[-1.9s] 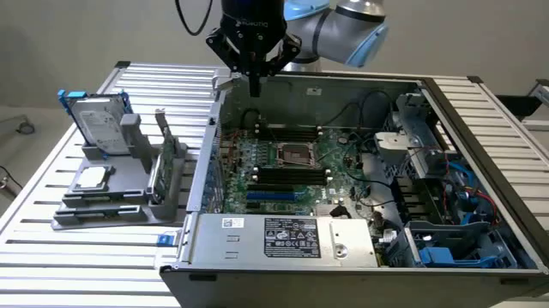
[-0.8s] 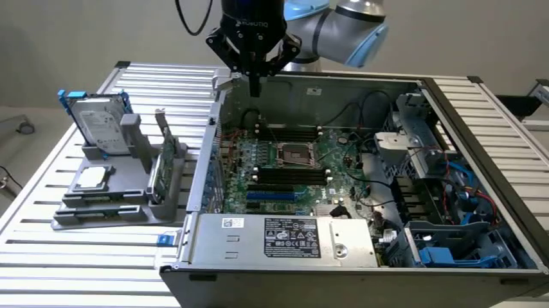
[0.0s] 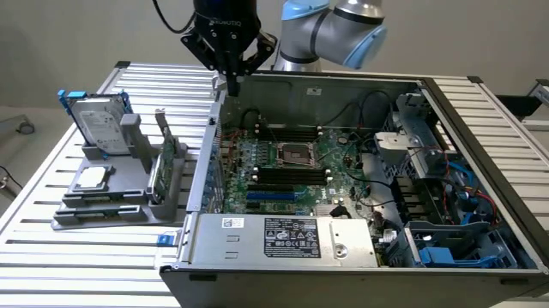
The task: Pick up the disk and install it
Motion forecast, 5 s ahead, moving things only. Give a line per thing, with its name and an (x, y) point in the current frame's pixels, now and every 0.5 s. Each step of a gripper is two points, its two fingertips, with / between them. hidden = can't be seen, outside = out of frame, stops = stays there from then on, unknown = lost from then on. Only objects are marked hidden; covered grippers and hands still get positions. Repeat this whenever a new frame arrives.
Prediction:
gripper: (233, 92)/(232, 92) (218, 92)/(218, 92) (203, 91)/(203, 91) (189, 90)/(188, 90) (175, 89)/(175, 89) (162, 88)/(162, 88) (149, 86)/(149, 86) (138, 84)/(138, 84) (128, 81)/(128, 81) (117, 78)/(117, 78) (106, 76)/(106, 76)

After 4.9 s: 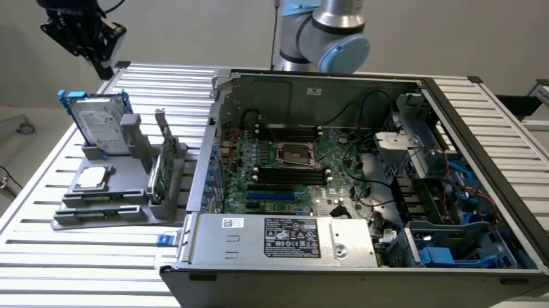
gripper: (108, 76)/(108, 76) (97, 75)/(96, 75) (88, 75)/(88, 75) (82, 75)/(81, 75) (75, 75)/(74, 75) stops

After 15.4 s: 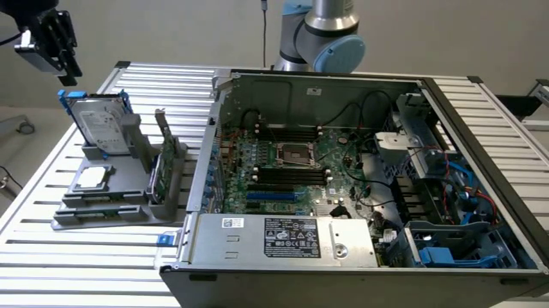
gripper: (75, 75)/(71, 84) (78, 77)/(71, 88) (79, 79)/(71, 93) (79, 83)/(72, 97) (80, 87)/(73, 101) (81, 92)/(74, 105) (82, 95)/(76, 109) (84, 99)/(78, 113) (86, 103)/(80, 117) stops

